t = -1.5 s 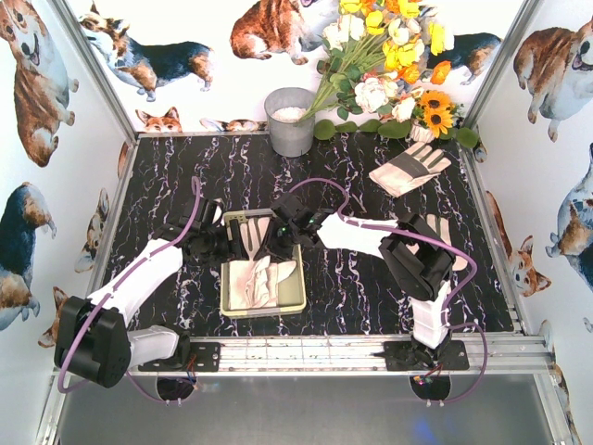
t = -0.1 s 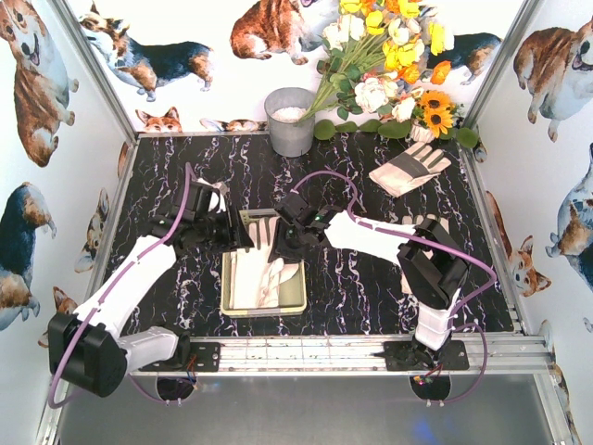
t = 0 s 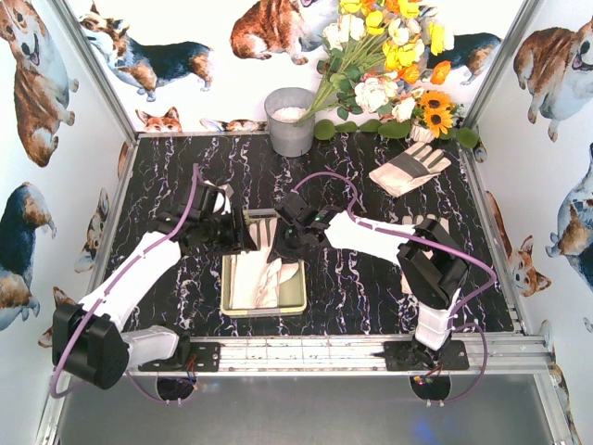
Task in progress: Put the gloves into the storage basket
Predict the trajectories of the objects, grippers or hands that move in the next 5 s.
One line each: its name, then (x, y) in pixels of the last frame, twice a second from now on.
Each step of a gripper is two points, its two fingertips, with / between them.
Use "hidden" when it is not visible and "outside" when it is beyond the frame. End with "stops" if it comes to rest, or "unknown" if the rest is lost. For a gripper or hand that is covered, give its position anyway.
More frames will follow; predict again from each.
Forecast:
robot's left gripper: (245, 252)/(256, 248) (249, 252)/(257, 250) (258, 261)/(262, 260) (252, 270)/(255, 270) (251, 270)/(255, 270) (253, 263)/(258, 262) (250, 271)/(255, 271) (246, 248)/(264, 246) (205, 218)/(238, 212) (188, 226)/(221, 216) (184, 237)/(216, 224)
robot's right gripper: (269, 261)/(273, 262) (262, 260)/(265, 261) (264, 263)/(268, 264) (271, 265)/(281, 267) (287, 254)/(298, 256) (270, 261)/(274, 261) (275, 269)/(277, 269) (274, 251)/(286, 251) (369, 216)/(386, 221) (404, 200)/(419, 211) (417, 177)/(429, 190)

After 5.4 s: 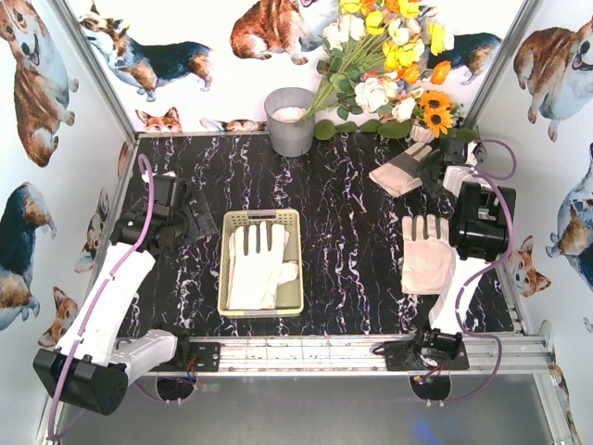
work glove with grey patch: (409, 170) (387, 196) (365, 223) (343, 250) (338, 258) stops
white work glove: (427, 255) (427, 255) (427, 255) (427, 255) (427, 255) (427, 255) (427, 255) (427, 255) (428, 253) (426, 242) (394, 213)
robot's left gripper: (182, 242)/(214, 228) (179, 237)/(212, 224) (188, 228)/(220, 219) (203, 226)/(233, 220) (199, 232)/(230, 226) (197, 234)/(229, 226) (200, 233)/(232, 226) (201, 230)/(233, 223) (201, 232)/(233, 226) (200, 228)/(233, 222) (230, 207)/(256, 197)
robot's right gripper: (416, 173)/(426, 187) (409, 176)/(409, 176) (384, 185)/(384, 186) (361, 237)/(361, 237) (358, 256)/(358, 256) (354, 246)/(367, 251) (417, 231)/(433, 240) (451, 251)/(463, 264) (446, 258)/(456, 269) (447, 255)/(447, 255) (409, 213)/(409, 213)

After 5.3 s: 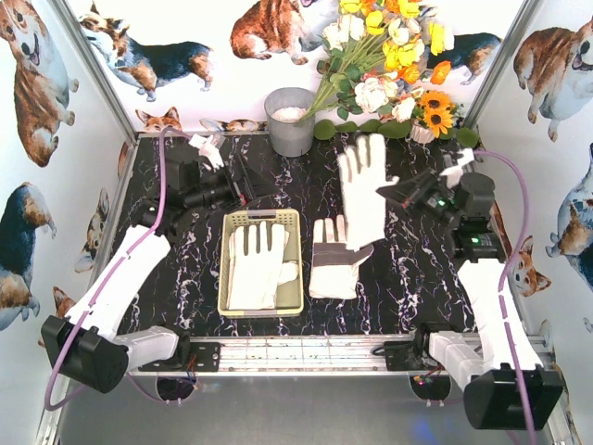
white work glove: (364, 191) (313, 156) (311, 161) (302, 183) (303, 185) (303, 183) (302, 184) (301, 192) (299, 194) (308, 203) (333, 228)
robot's left gripper: (261, 200)/(279, 189) (293, 184)/(303, 175) (299, 166)/(299, 166) (299, 178)/(299, 178) (299, 184)/(299, 184) (299, 185)/(299, 185) (295, 180)/(295, 180) (292, 185)/(292, 185) (291, 187)/(291, 187) (295, 196)/(295, 196) (326, 222)/(326, 222)
robot's right gripper: (379, 189)/(379, 189) (334, 157)/(334, 157) (335, 162)/(335, 163) (350, 172)/(362, 179) (338, 175)/(344, 182) (324, 161)/(324, 166) (323, 174)/(320, 178) (325, 192)/(324, 195) (327, 207)/(327, 208) (333, 213)/(333, 213) (361, 239)/(361, 239)

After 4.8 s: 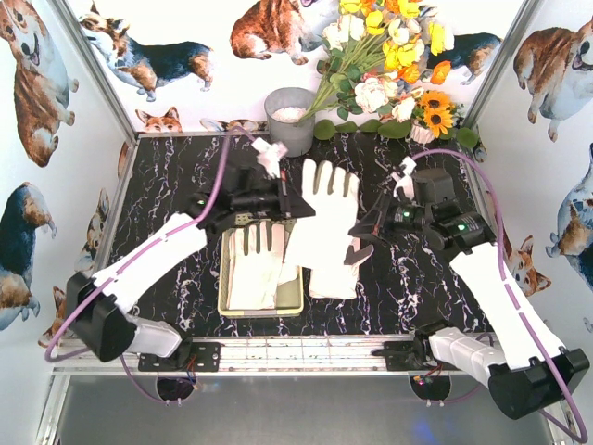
white work glove: (324, 217) (346, 243) (347, 248) (343, 250) (339, 252) (336, 254) (336, 251) (333, 250) (331, 252) stops
robot's left gripper: (315, 212)/(315, 212) (341, 240)/(341, 240) (336, 243)/(336, 243) (332, 246)/(332, 246) (326, 251)/(326, 251) (317, 252)/(322, 253) (318, 250)/(318, 250) (315, 245)/(315, 245) (312, 248)/(312, 248) stops
robot's right gripper: (350, 231)/(350, 231) (373, 251)/(373, 251) (369, 250)/(369, 250) (363, 250)/(363, 250) (357, 253)/(357, 253) (357, 257)/(357, 257) (356, 252)/(356, 252) (354, 247)/(354, 247) (351, 250)/(351, 250) (350, 256)/(350, 256) (348, 248)/(366, 253)

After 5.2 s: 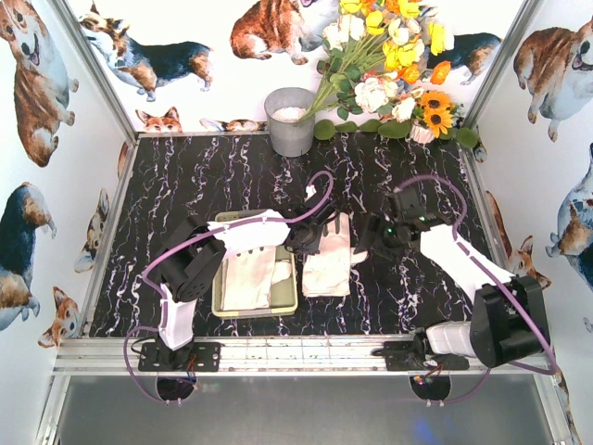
work glove with grey patch: (328, 257) (328, 257) (324, 257) (336, 250) (353, 240) (342, 212) (331, 198) (326, 197) (322, 193) (315, 183) (315, 162)
white work glove: (328, 255) (328, 255) (324, 255) (335, 246) (350, 234) (341, 209) (330, 196) (325, 196) (321, 192) (313, 182) (313, 160)
robot's left gripper: (311, 252)/(311, 252) (311, 252)/(311, 252) (311, 252)/(311, 252) (303, 246)/(316, 249) (302, 220)/(327, 222) (302, 212)/(320, 204) (314, 202)/(321, 194) (313, 196)/(317, 192) (311, 190)/(311, 190) (303, 171)/(303, 171) (303, 150)/(303, 150)
robot's right gripper: (355, 252)/(374, 261) (345, 258)/(359, 269) (338, 261)/(343, 265) (349, 261)/(350, 261) (368, 244)/(369, 244) (358, 216)/(359, 217) (351, 205)/(352, 206) (341, 209)/(341, 209) (344, 205)/(344, 205) (335, 199)/(343, 206) (331, 183)/(331, 193)

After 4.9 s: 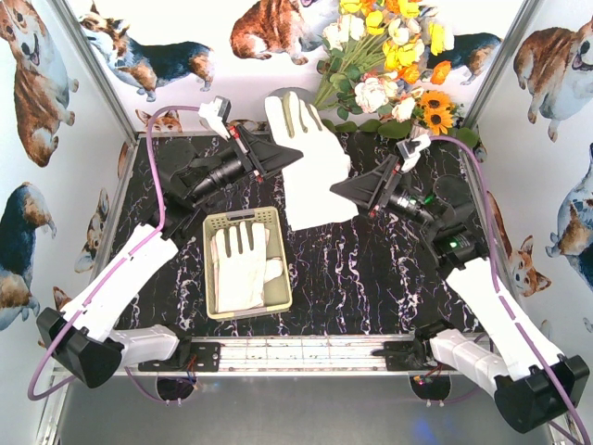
work glove with grey patch: (314, 164) (317, 156) (318, 157) (319, 160) (301, 193) (271, 227) (249, 254) (242, 264) stops
white work glove: (312, 162) (316, 154) (316, 156) (316, 159) (299, 193) (270, 226) (248, 253) (241, 263) (239, 265) stops
robot's left gripper: (302, 152)/(302, 152) (307, 149)/(307, 149) (304, 149)/(304, 149) (305, 152)/(305, 152) (290, 183)/(290, 183) (259, 223)/(259, 223) (234, 254)/(234, 254) (229, 265)/(229, 265) (230, 266)/(230, 266) (226, 263)/(231, 261) (226, 243)/(231, 242)
robot's right gripper: (331, 186)/(333, 195) (333, 155)/(328, 163) (337, 149)/(334, 152) (340, 149)/(340, 150) (320, 183)/(320, 183) (282, 223)/(283, 223) (259, 248)/(260, 248) (250, 259)/(252, 258) (250, 261)/(251, 261) (253, 267)/(254, 267) (254, 269)/(255, 268)

